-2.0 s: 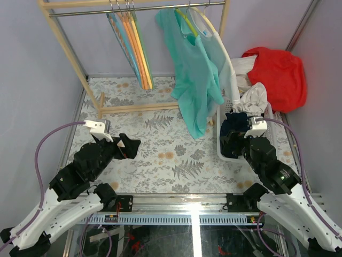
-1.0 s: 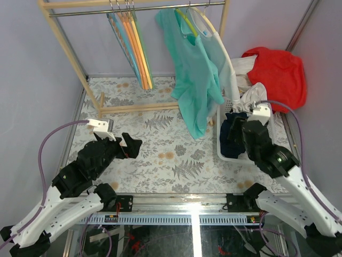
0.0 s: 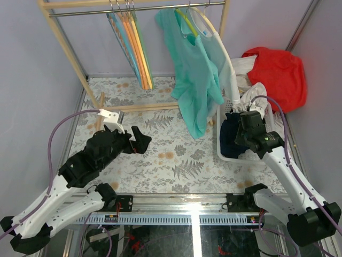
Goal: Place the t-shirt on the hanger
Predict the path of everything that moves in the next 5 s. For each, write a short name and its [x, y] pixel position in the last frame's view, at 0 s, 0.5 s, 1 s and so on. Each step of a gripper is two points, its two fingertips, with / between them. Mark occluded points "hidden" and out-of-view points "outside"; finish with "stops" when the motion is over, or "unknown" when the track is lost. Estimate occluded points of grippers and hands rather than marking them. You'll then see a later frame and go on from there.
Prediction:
navy t-shirt: [236, 134] [239, 129] [240, 126] [239, 124] [238, 123] [236, 121] [235, 120] [233, 119] [232, 121] [232, 122] [231, 123]
robot's left gripper: [134, 135]/[152, 137] [142, 131]/[160, 135] [158, 123]/[174, 129] [188, 133]/[203, 146] [203, 122]/[219, 136] [219, 120]/[219, 120] [221, 95]/[221, 95] [216, 67]/[216, 67] [197, 59]/[197, 59] [183, 57]/[183, 57] [130, 54]/[130, 54]
robot's right gripper: [238, 138]/[239, 138] [244, 119]/[244, 119] [247, 100]/[247, 100] [229, 111]/[229, 111] [222, 116]/[222, 116] [224, 117]/[224, 117] [233, 111]/[242, 109] [224, 131]/[235, 126] [222, 140]/[235, 137] [229, 129]/[229, 129] [262, 96]/[262, 96]

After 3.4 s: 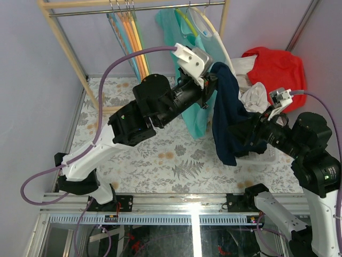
navy t-shirt: [234, 119] [233, 120] [232, 122] [231, 123] [230, 124] [229, 126] [228, 127] [228, 129] [227, 130] [226, 131] [225, 133]
robot's left gripper: [220, 72]/[220, 72] [205, 61]/[205, 61] [187, 58]/[187, 58] [150, 56]/[150, 56] [110, 52]/[110, 52] [139, 69]/[139, 69] [158, 77]/[158, 77] [235, 79]/[235, 79] [241, 64]/[241, 64] [243, 69]/[243, 69] [247, 74]/[247, 74]
robot's right gripper: [227, 125]/[237, 120] [226, 136]/[240, 133] [226, 135]/[226, 135] [250, 106]/[250, 106] [279, 79]/[279, 79] [285, 82]/[285, 82] [270, 100]/[270, 100] [285, 102]/[285, 102] [263, 110]/[285, 116] [216, 139]/[227, 139] [208, 137]/[216, 140]

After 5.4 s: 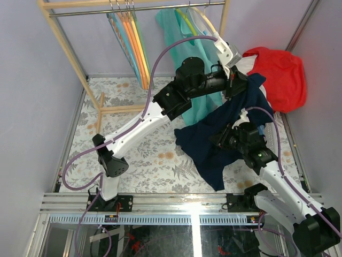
navy t-shirt: [224, 134] [222, 134] [220, 135] [217, 135] [215, 136] [212, 136] [210, 136] [208, 137] [205, 137] [203, 138] [200, 138]
robot's left gripper: [251, 77]/[251, 77] [240, 73]/[247, 81] [212, 67]/[227, 83] [173, 117]/[187, 127] [176, 126]/[191, 134] [185, 127]/[198, 135] [191, 131]/[203, 139] [194, 133]/[201, 138] [191, 128]/[191, 128] [174, 116]/[174, 117] [169, 118]/[169, 118]
robot's right gripper: [209, 137]/[212, 139] [222, 126]/[222, 126] [237, 119]/[237, 119] [244, 116]/[244, 116] [236, 116]/[236, 116] [235, 118]/[235, 118] [235, 117]/[235, 117] [234, 118]/[234, 118] [234, 117]/[234, 117] [228, 117]/[228, 117] [210, 113]/[221, 112]

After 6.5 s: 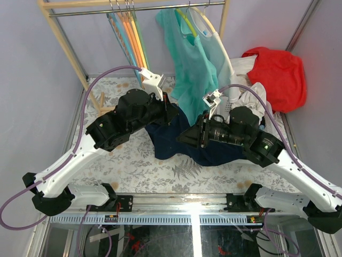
navy t-shirt: [193, 139] [194, 140] [195, 140] [196, 140] [196, 140] [197, 141] [198, 141] [198, 141] stops
robot's left gripper: [178, 108]/[178, 108] [178, 108]/[178, 108] [177, 107]/[178, 107] [176, 107]/[176, 107] [177, 108]/[177, 108] [177, 109]/[177, 109] [175, 108]/[176, 108] [178, 112]/[180, 113] [176, 116]/[184, 119] [171, 124]/[179, 127] [168, 136]/[176, 139]
robot's right gripper: [176, 138]/[180, 135] [162, 143]/[166, 140] [158, 138]/[165, 135] [157, 129]/[166, 127] [159, 123]/[168, 123] [164, 122]/[165, 122] [175, 124]/[175, 124] [186, 135]/[186, 135] [200, 134]/[200, 134] [198, 129]/[198, 129] [195, 111]/[195, 111]

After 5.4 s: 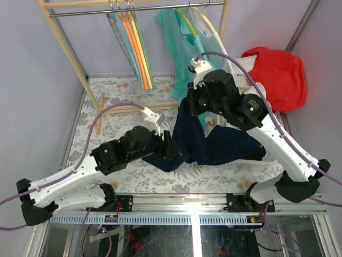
navy t-shirt: [201, 142] [197, 143] [193, 144] [189, 145] [185, 146] [181, 147] [177, 148] [173, 149] [169, 150] [167, 151] [166, 151]
robot's left gripper: [172, 146]/[180, 149] [179, 144]/[189, 145] [186, 142]/[189, 142] [179, 139]/[179, 139] [166, 126]/[166, 126] [138, 83]/[138, 83] [103, 64]/[103, 64] [136, 94]/[136, 94] [154, 131]/[154, 131] [156, 137]/[162, 138] [156, 143]/[165, 142]
robot's right gripper: [183, 103]/[184, 103] [183, 102]/[183, 102] [186, 102]/[186, 102] [193, 106]/[193, 106] [199, 114]/[199, 114] [174, 96]/[174, 96] [169, 82]/[169, 82] [178, 116]/[178, 116] [187, 124]/[187, 124] [181, 134]/[181, 134] [179, 133]/[179, 133]

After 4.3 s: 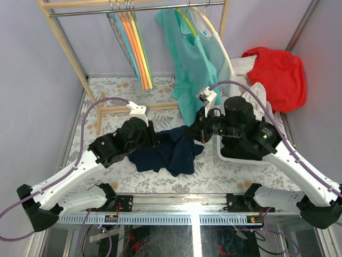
robot's left gripper: [154, 138]/[158, 138] [156, 141]/[165, 141] [154, 145]/[165, 144] [160, 142]/[160, 142] [156, 121]/[156, 121] [131, 85]/[131, 85] [147, 135]/[147, 135] [151, 131]/[151, 131] [157, 129]/[157, 129] [161, 129]/[161, 129] [161, 127]/[161, 127]
robot's right gripper: [183, 132]/[183, 132] [180, 133]/[180, 133] [180, 133]/[180, 133] [180, 133]/[180, 133] [184, 137]/[184, 137] [172, 109]/[172, 109] [188, 145]/[188, 145] [191, 147]/[194, 144] [181, 138]/[192, 128] [164, 140]/[172, 133] [166, 142]/[175, 137]

